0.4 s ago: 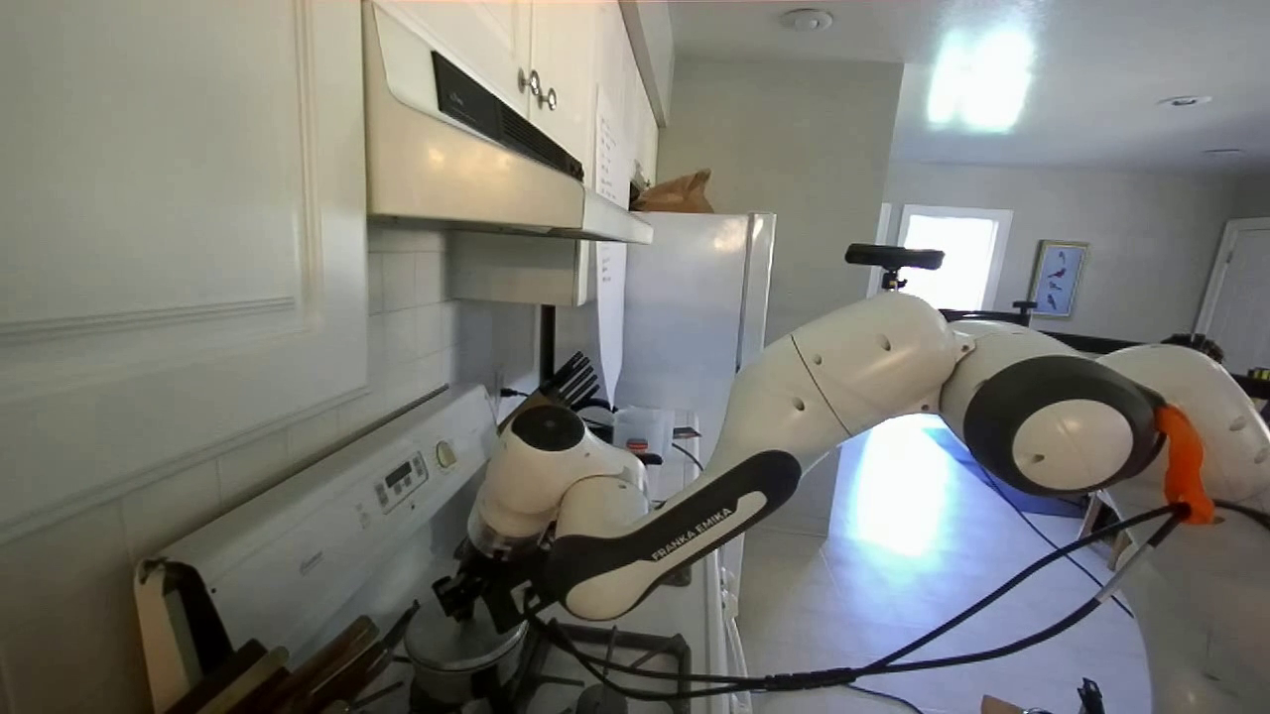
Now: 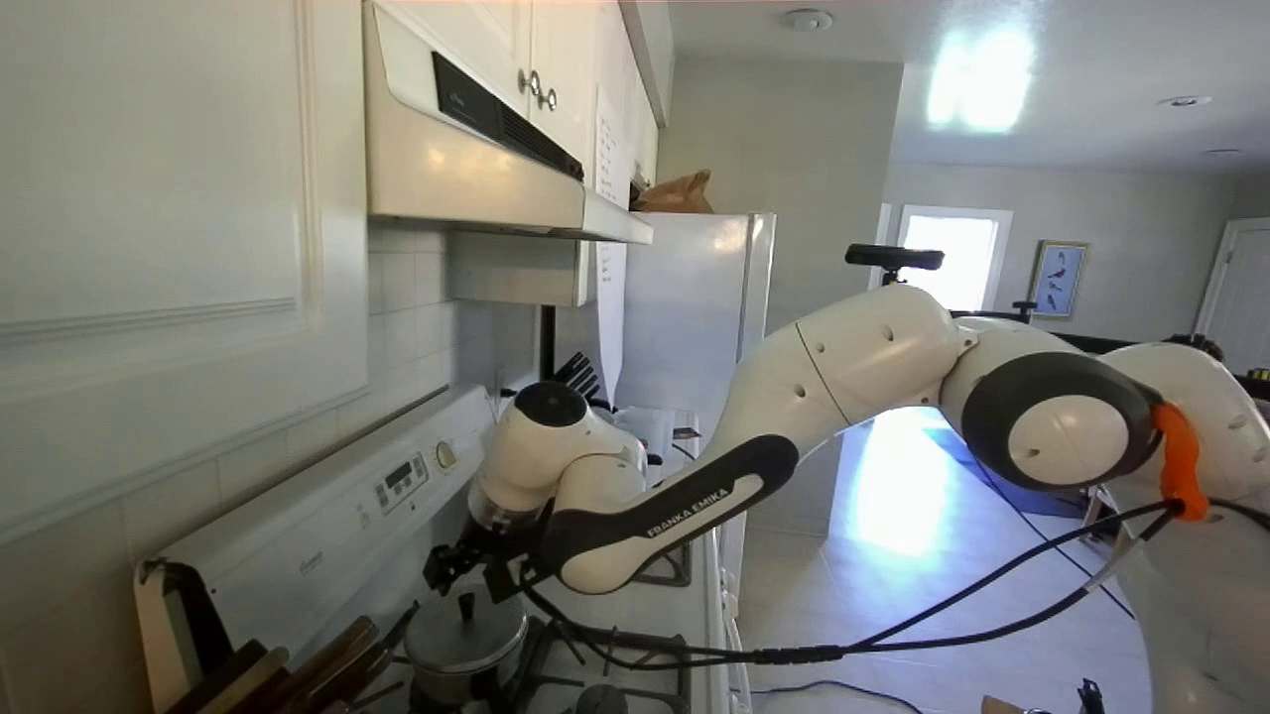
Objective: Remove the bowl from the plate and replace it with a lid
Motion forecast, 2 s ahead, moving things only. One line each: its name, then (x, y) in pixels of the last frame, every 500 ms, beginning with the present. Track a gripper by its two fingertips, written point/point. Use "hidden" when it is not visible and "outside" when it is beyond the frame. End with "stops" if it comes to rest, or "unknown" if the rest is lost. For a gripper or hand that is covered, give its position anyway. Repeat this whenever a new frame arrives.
gripper: (493, 562)/(443, 586) (555, 503)/(505, 527) (596, 548)/(554, 584) (628, 553)/(591, 591) (693, 553)/(657, 586)

